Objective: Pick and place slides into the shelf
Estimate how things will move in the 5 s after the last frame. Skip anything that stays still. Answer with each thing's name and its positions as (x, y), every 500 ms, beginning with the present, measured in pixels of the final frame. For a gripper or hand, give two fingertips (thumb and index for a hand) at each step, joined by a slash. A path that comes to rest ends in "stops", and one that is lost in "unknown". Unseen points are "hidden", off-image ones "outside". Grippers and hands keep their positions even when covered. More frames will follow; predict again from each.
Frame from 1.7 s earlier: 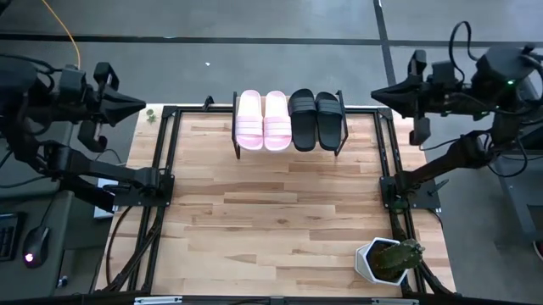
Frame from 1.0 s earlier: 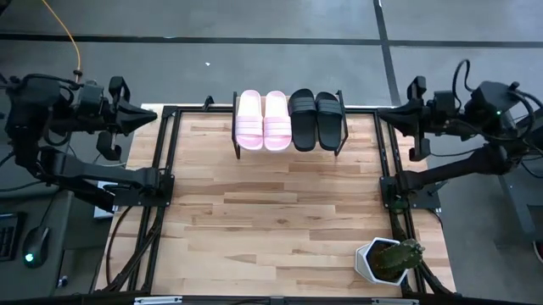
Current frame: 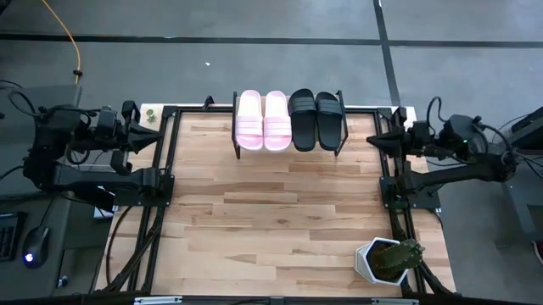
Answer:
robot's left gripper: (164, 135)/(164, 135) (174, 143)/(174, 143) (181, 151)/(181, 151) (189, 158)/(189, 158) (205, 162)/(205, 162) (209, 162)/(209, 162) (212, 164)/(212, 164) (213, 162)/(213, 162) (213, 162)/(213, 162) (213, 162)/(213, 163) (215, 166)/(215, 166)
robot's right gripper: (365, 139)/(365, 139) (361, 147)/(361, 147) (357, 157)/(357, 157) (358, 162)/(358, 162) (353, 164)/(353, 164) (352, 167)/(352, 167) (352, 169)/(352, 169) (358, 170)/(358, 170) (351, 163)/(351, 163) (351, 166)/(351, 166) (343, 170)/(343, 170)

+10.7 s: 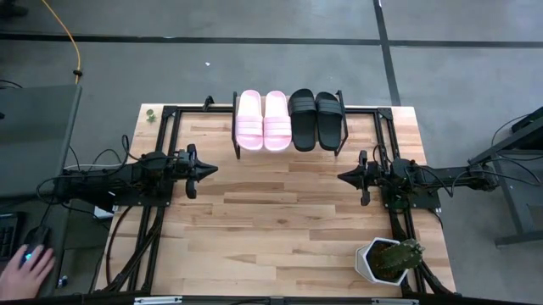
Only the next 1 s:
human hand: (3, 274)/(25, 246) (13, 256)/(30, 232) (14, 253)/(31, 230)

